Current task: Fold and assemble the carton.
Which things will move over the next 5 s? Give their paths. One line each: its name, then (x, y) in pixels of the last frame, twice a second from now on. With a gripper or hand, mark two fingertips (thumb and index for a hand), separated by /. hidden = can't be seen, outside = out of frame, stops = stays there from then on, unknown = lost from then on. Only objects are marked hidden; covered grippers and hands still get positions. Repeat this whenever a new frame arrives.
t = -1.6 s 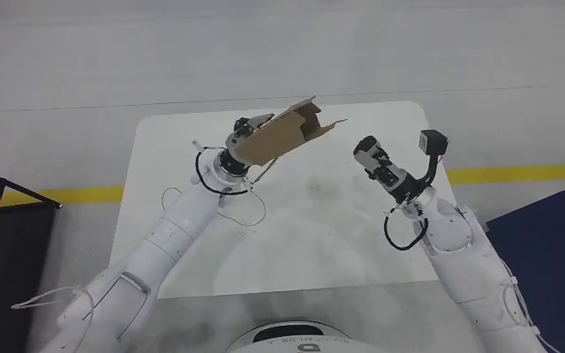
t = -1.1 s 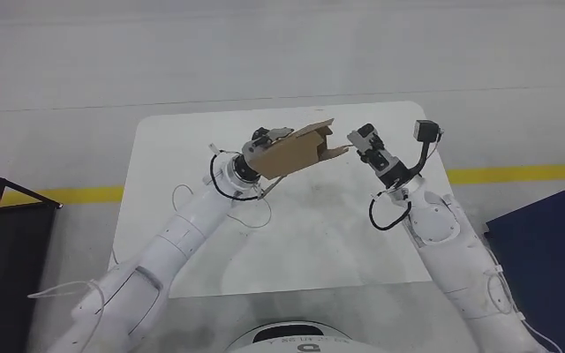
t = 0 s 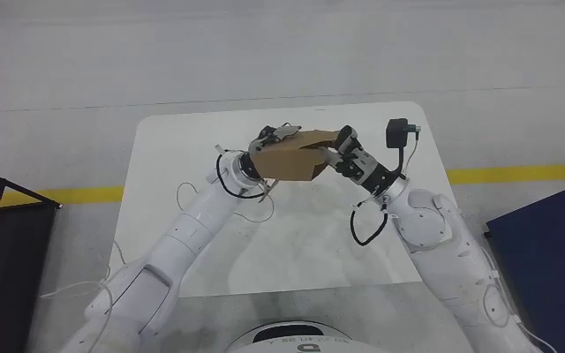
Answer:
brown cardboard carton: (292, 157) (287, 153) (282, 149) (280, 136) (279, 123) (279, 123) (275, 125) (269, 123) (264, 121) (258, 119) (259, 119)
robot's left gripper: (308, 133)/(297, 120) (316, 154)/(269, 104) (292, 126)/(247, 87) (270, 96)/(244, 77) (273, 86)/(257, 75) (278, 90)/(255, 74) (275, 97)/(243, 77) (270, 93)/(238, 75) (272, 92)/(229, 73) (272, 85)/(227, 69) (269, 86)/(223, 72)
robot's right gripper: (316, 152)/(336, 130) (308, 152)/(334, 129) (333, 134)/(360, 113) (332, 135)/(360, 114) (323, 122)/(355, 105) (317, 112)/(354, 97) (322, 106)/(356, 95) (305, 128)/(323, 107) (275, 135)/(301, 109) (257, 146)/(281, 116) (258, 144)/(282, 114)

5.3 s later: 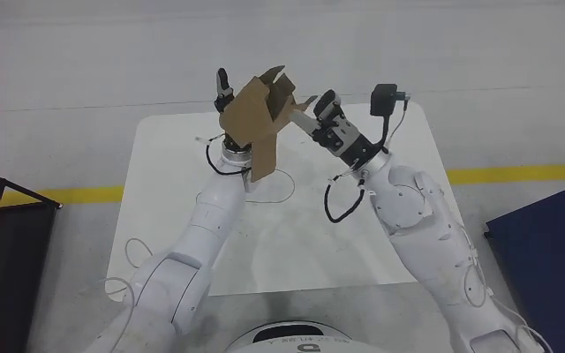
brown cardboard carton: (259, 116) (258, 120) (258, 128) (258, 129) (258, 123) (258, 121) (261, 123) (263, 127) (263, 130) stops
robot's left gripper: (262, 85)/(216, 69) (265, 87)/(220, 69) (273, 92)/(226, 72) (266, 94)/(221, 75) (255, 88)/(213, 73) (259, 87)/(228, 73) (263, 87)/(223, 69) (275, 100)/(224, 71) (273, 100)/(222, 72) (268, 99)/(219, 71) (272, 104)/(224, 74)
robot's right gripper: (292, 116)/(318, 95) (293, 109)/(336, 91) (264, 118)/(310, 93) (264, 111)/(312, 86) (289, 117)/(335, 91) (271, 119)/(316, 92) (295, 101)/(342, 80) (290, 106)/(338, 81) (282, 115)/(325, 84) (298, 102)/(329, 84) (283, 103)/(295, 92)

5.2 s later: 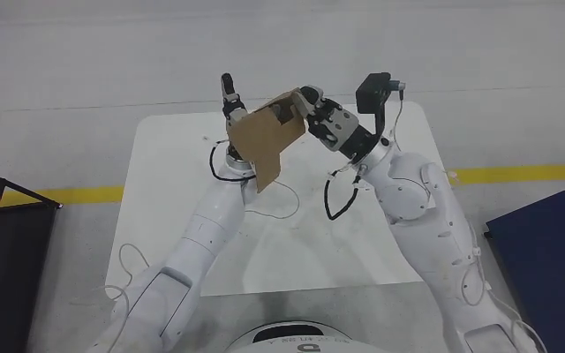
brown cardboard carton: (266, 132) (265, 134) (263, 136) (263, 137) (262, 140) (254, 139) (254, 139) (255, 137) (261, 135) (267, 137) (273, 140)
robot's left gripper: (271, 105)/(224, 75) (271, 106)/(226, 78) (269, 104)/(227, 79) (268, 106)/(226, 81) (271, 109)/(229, 82) (270, 108)/(228, 82) (272, 108)/(230, 82) (272, 108)/(230, 82) (279, 114)/(233, 83) (271, 118)/(222, 88) (278, 135)/(226, 92)
robot's right gripper: (293, 94)/(293, 93) (300, 92)/(301, 92) (268, 123)/(293, 97) (319, 95)/(338, 86) (284, 118)/(306, 100) (281, 120)/(306, 98) (277, 120)/(292, 105) (272, 125)/(282, 114) (287, 109)/(287, 109) (307, 93)/(307, 92) (311, 93)/(312, 93)

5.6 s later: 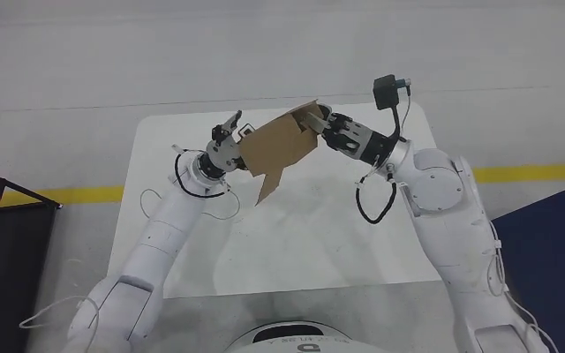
brown cardboard carton: (279, 144) (272, 152) (260, 146) (259, 142) stops
robot's left gripper: (272, 151)/(234, 108) (265, 141)/(253, 128) (242, 122)/(242, 122) (234, 110)/(233, 110) (240, 111)/(240, 111) stops
robot's right gripper: (303, 115)/(304, 115) (294, 121)/(294, 121) (289, 125)/(291, 122) (300, 126)/(318, 99) (288, 131)/(319, 96) (275, 137)/(309, 101) (271, 132)/(309, 88) (270, 119)/(283, 101) (261, 132)/(282, 101) (289, 106)/(311, 80) (273, 121)/(297, 92)

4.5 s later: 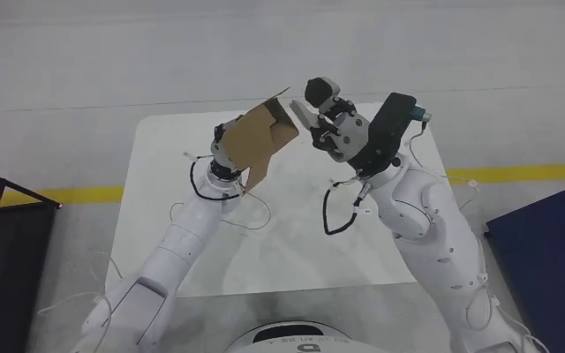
robot's right gripper: (289, 106)/(311, 80) (273, 121)/(297, 92) (277, 114)/(303, 87) (265, 125)/(296, 91) (264, 119)/(290, 93) (259, 125)/(281, 102) (255, 125)/(277, 102) (255, 125)/(274, 104) (253, 125)/(271, 105) (292, 78)/(314, 56) (258, 98)/(275, 74)

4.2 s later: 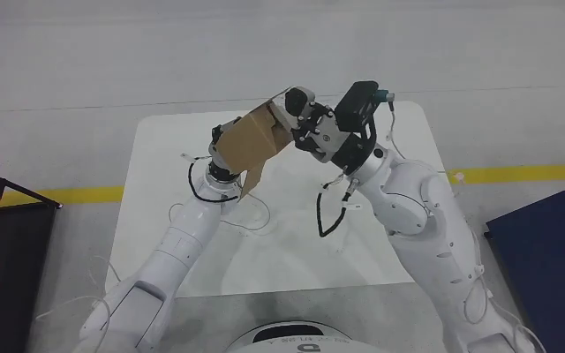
brown cardboard carton: (253, 140) (253, 141) (253, 142) (253, 144) (255, 145) (257, 147) (257, 148) (256, 149) (257, 148) (258, 147) (279, 171)
robot's left gripper: (239, 115)/(238, 115) (240, 119)/(240, 119) (236, 118)/(236, 118) (238, 119)/(237, 119) (240, 121)/(240, 120) (241, 123)/(241, 123) (242, 124)/(241, 124) (243, 123)/(243, 123) (244, 123)/(244, 123) (243, 123)/(242, 123) (288, 146)/(288, 145)
robot's right gripper: (269, 113)/(289, 92) (267, 79)/(288, 55) (262, 112)/(278, 89) (265, 144)/(284, 112) (266, 184)/(289, 118) (287, 99)/(332, 62) (272, 126)/(317, 82) (273, 141)/(314, 101) (266, 145)/(306, 105) (299, 126)/(343, 89) (366, 115)/(401, 88)

